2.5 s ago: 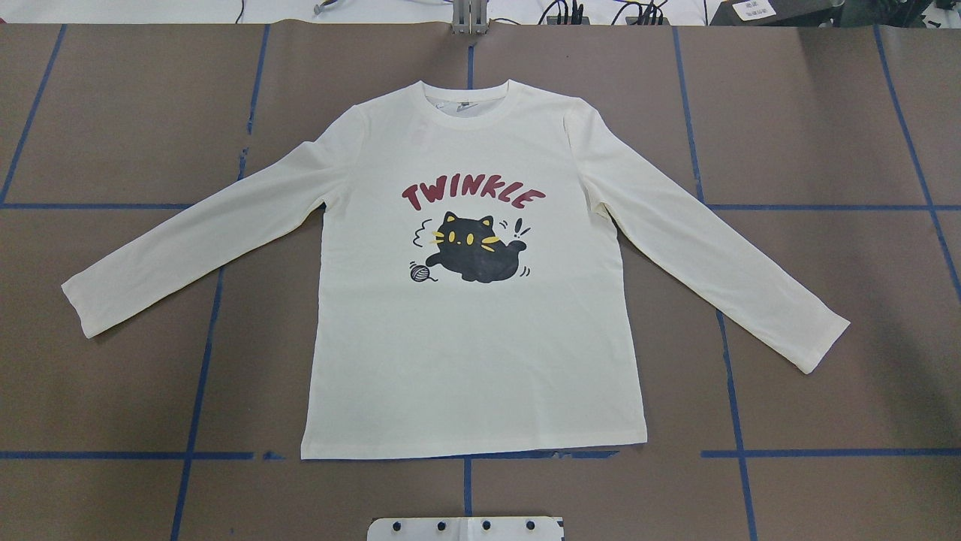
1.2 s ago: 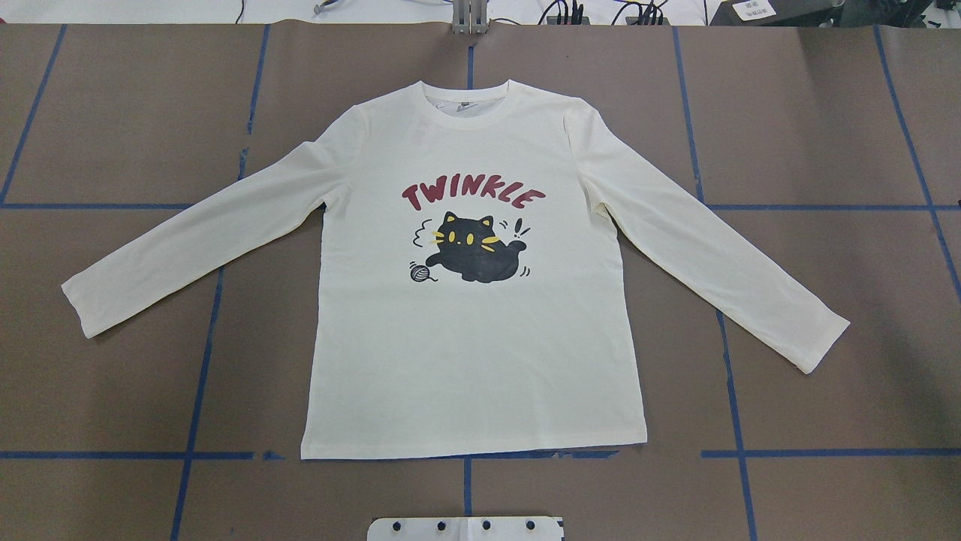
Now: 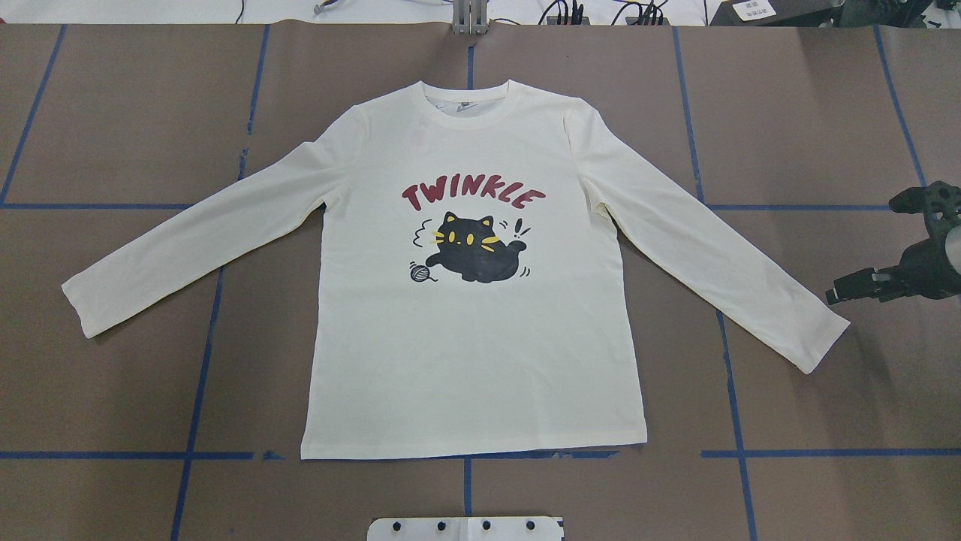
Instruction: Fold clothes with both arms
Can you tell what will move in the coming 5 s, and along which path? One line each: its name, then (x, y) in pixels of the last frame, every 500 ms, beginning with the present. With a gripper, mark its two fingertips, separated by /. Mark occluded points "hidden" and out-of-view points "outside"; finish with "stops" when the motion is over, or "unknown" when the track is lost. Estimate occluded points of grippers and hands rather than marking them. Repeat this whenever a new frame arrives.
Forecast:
white long-sleeved shirt: (467, 267) (467, 267) (467, 267) (466, 267) (466, 267) (459, 268) (448, 270) (441, 270) stops
robot's left gripper: outside outside outside outside outside outside outside outside outside (2, 243)/(56, 250) (23, 279)/(75, 284)
robot's right gripper: (832, 297)/(879, 294) (828, 308)/(874, 308) (825, 316)/(863, 316) (826, 321)/(855, 321) (832, 325)/(833, 325) (712, 254)/(712, 254) (524, 190)/(524, 191) (329, 213)/(331, 214) (273, 215)/(313, 234) (389, 166)/(439, 200) (583, 144)/(630, 179)

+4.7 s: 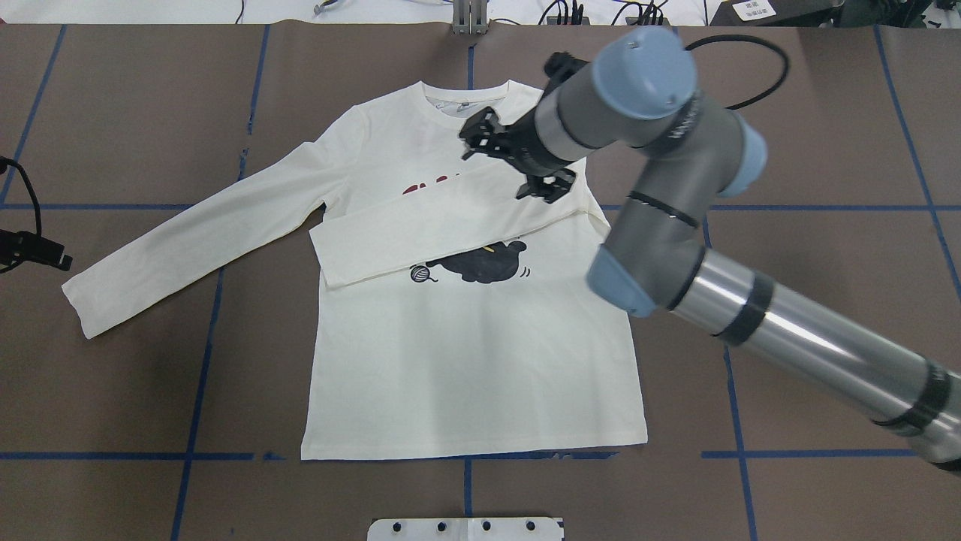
white long-sleeved shirt: (440, 270) (440, 270) (440, 270) (440, 270) (441, 270) (441, 270) (449, 270) (461, 272) (470, 275) stops
robot's left gripper: (15, 259)/(68, 265) (27, 281)/(76, 285) (38, 280)/(84, 285) (45, 277)/(90, 282) (54, 283)/(93, 287) (81, 284)/(85, 285) (131, 258)/(132, 258) (326, 207)/(328, 207) (531, 224)/(533, 223) (587, 237)/(600, 235) (525, 212)/(573, 197)
robot's right gripper: (468, 156)/(516, 192) (601, 142)/(648, 177) (611, 143)/(658, 179) (612, 145)/(660, 180) (613, 145)/(660, 181) (614, 143)/(661, 179) (643, 141)/(690, 178) (737, 140)/(785, 169) (775, 142)/(822, 169) (779, 150)/(826, 178) (718, 197)/(768, 220)

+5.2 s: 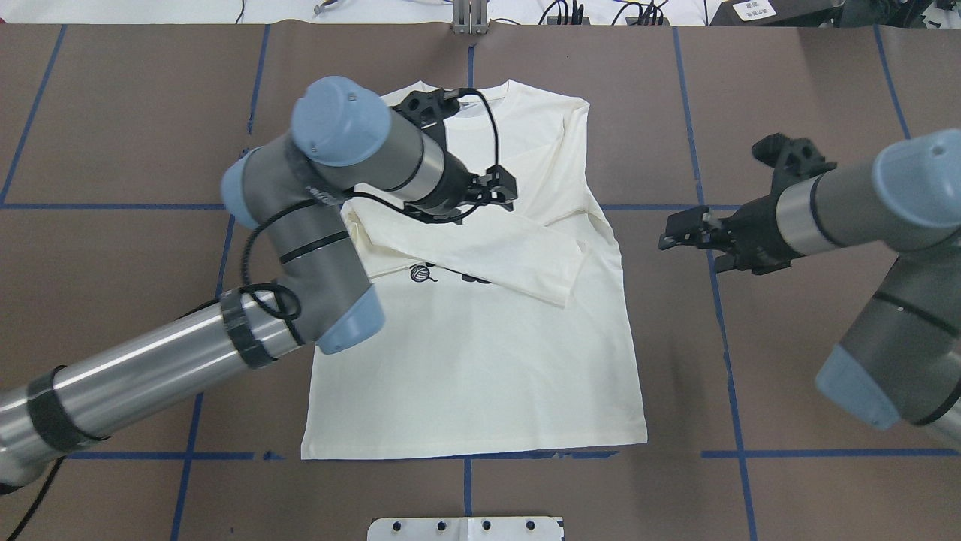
robot's left gripper: (463, 217)/(510, 204) (369, 232)/(414, 223) (359, 235)/(405, 226) (357, 237)/(404, 228) (356, 239)/(404, 229) (356, 240)/(404, 230) (347, 275)/(394, 254) (309, 373)/(358, 348) (297, 431)/(340, 407) (287, 450)/(327, 428) (293, 453)/(325, 436)
robot's right gripper: (663, 244)/(713, 264) (587, 350)/(639, 368) (586, 399)/(633, 417) (606, 412)/(648, 427) (623, 422)/(659, 436) (637, 434)/(640, 435) (636, 434)/(637, 434) (634, 431)/(635, 431) stops

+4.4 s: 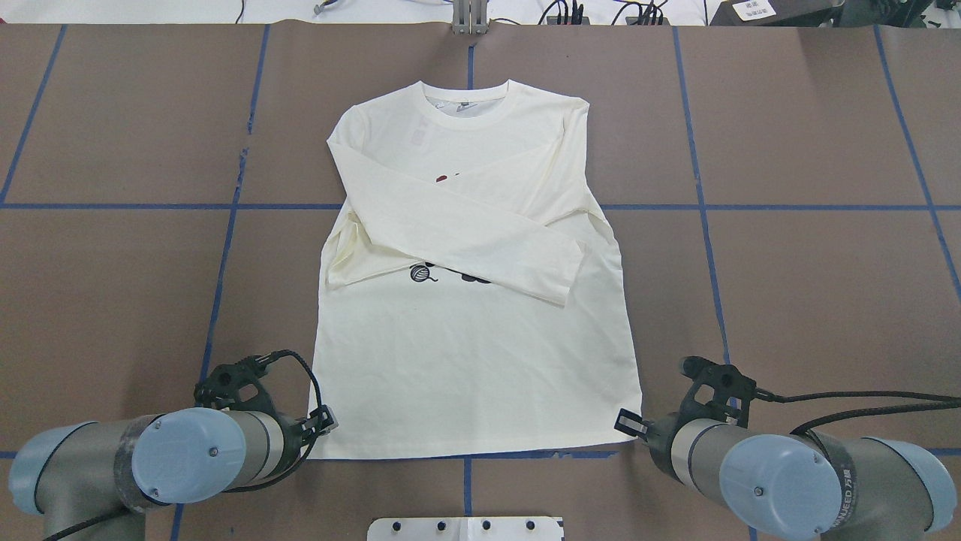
white long-sleeved shirt: (473, 277) (473, 277) (472, 279) (470, 281) (469, 262) (469, 242) (465, 223) (459, 205) (455, 192) stops
robot's left gripper: (287, 448)/(327, 426) (292, 452)/(325, 434) (303, 457)/(318, 450) (311, 462)/(312, 461) (319, 465)/(320, 464) (341, 313)/(342, 313) (325, 186)/(326, 186) (301, 144)/(302, 144) (298, 132)/(311, 128) (288, 136)/(320, 125) (283, 150)/(316, 139)
robot's right gripper: (637, 427)/(638, 427) (638, 426)/(638, 426) (638, 425)/(639, 425) (639, 427)/(640, 427) (659, 443)/(659, 443) (631, 308)/(631, 308) (622, 185)/(622, 185) (609, 145)/(609, 145) (593, 136)/(602, 141) (586, 185)/(627, 208) (580, 236)/(619, 269)

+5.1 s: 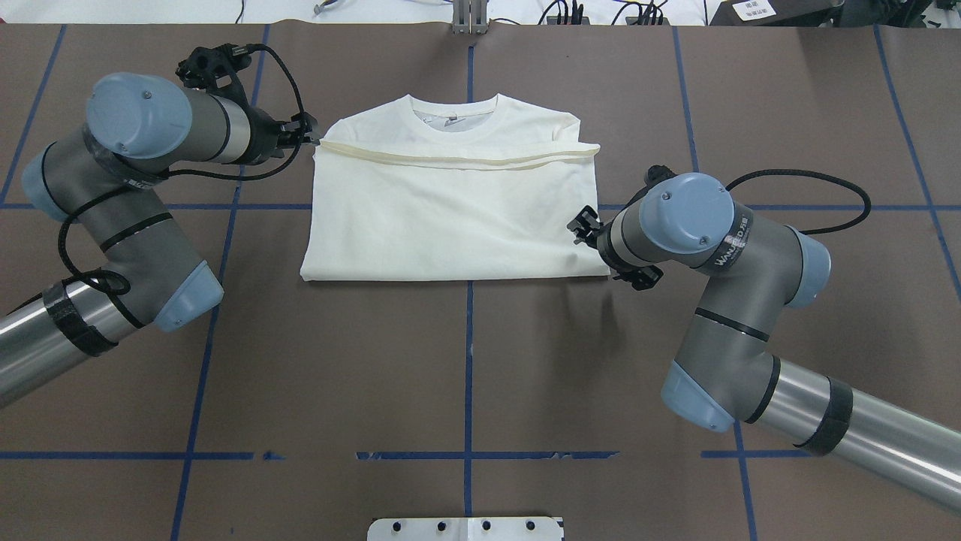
white long-sleeved shirt: (455, 192) (455, 192) (458, 195) (492, 226) (558, 337) (569, 383) (569, 383) (569, 383) (569, 382) (541, 344) (512, 307)
robot's left gripper: (284, 150)/(317, 139) (284, 151)/(317, 140) (283, 151)/(316, 140) (287, 153)/(320, 142) (322, 189)/(358, 174) (351, 278)/(399, 247) (372, 347)/(417, 319) (385, 357)/(419, 334) (396, 350)/(407, 343) (379, 308)/(381, 307) (382, 188)/(384, 187)
robot's right gripper: (581, 240)/(617, 272) (586, 253)/(613, 278) (603, 266)/(604, 267) (626, 325)/(626, 325) (651, 508)/(652, 509) (647, 515)/(674, 530) (632, 325)/(681, 369) (639, 283)/(686, 329) (639, 283)/(685, 329) (637, 283)/(684, 329) (618, 277)/(664, 323)

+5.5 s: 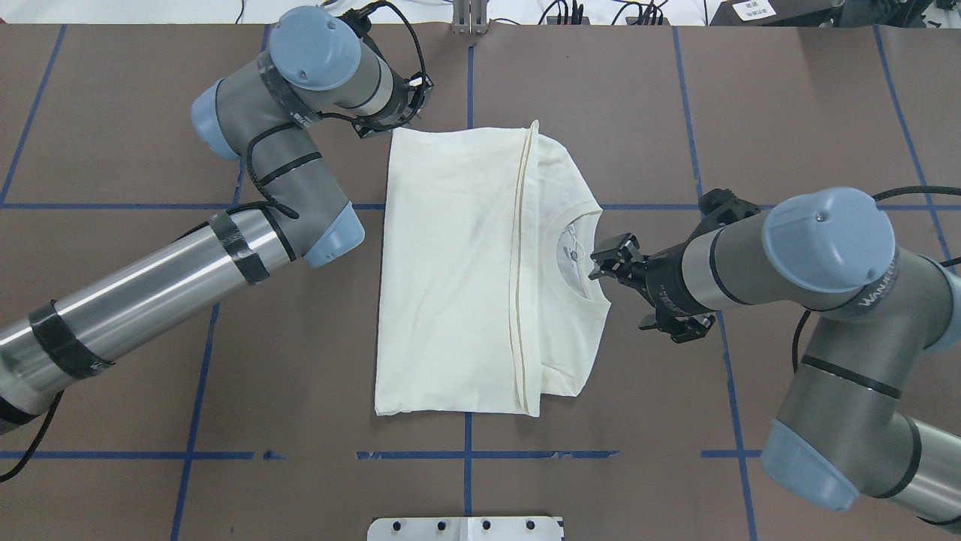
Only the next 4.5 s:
robot's left gripper: (410, 122)/(415, 118) (345, 172)/(375, 150) (328, 184)/(359, 161) stops
robot's right gripper: (595, 276)/(641, 321) (539, 315)/(592, 345) (516, 362)/(575, 365) (514, 377)/(571, 367) (536, 380)/(591, 364) (609, 382)/(666, 360) (558, 385)/(619, 391) (537, 370)/(585, 404) (541, 376)/(582, 406) (553, 387)/(566, 397)

